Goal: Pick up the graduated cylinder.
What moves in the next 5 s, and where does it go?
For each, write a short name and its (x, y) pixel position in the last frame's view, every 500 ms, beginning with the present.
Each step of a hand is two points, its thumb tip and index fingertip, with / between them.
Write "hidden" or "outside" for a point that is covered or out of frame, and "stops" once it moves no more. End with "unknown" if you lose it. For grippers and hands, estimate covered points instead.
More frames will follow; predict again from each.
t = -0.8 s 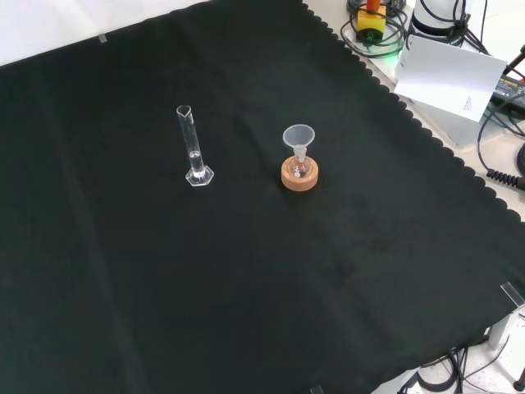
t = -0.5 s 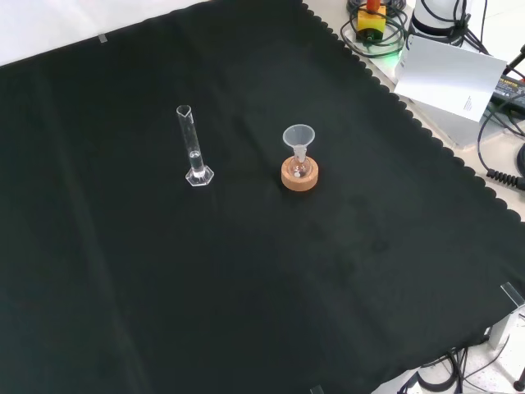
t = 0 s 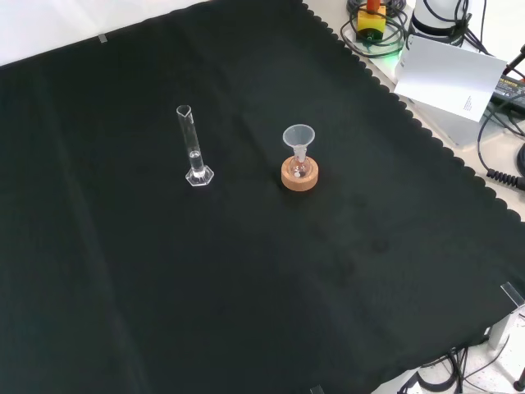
white five-fingered robot hand: outside outside outside (220, 26)/(171, 14) (206, 58)/(154, 47) (207, 77)/(155, 68) (207, 95)/(156, 89) (208, 111)/(157, 107) (210, 120)/(160, 119) (209, 127)/(160, 126) (209, 134)/(162, 133)

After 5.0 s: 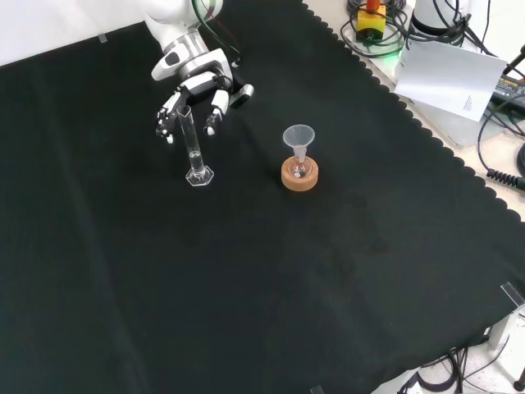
clear graduated cylinder: (193, 148) (193, 148) (193, 148) (193, 148) (193, 148) (193, 148) (193, 148) (193, 145) (193, 139) (196, 125) (212, 106)
white five-fingered robot hand: (209, 134)/(162, 133) (207, 137)/(162, 136) (208, 140)/(163, 140) (211, 144)/(167, 146) (213, 148)/(170, 150) (211, 149)/(171, 152) (209, 150)/(173, 153) (205, 148)/(179, 151) (202, 143)/(182, 147) (205, 133)/(185, 135) (222, 115)/(201, 117)

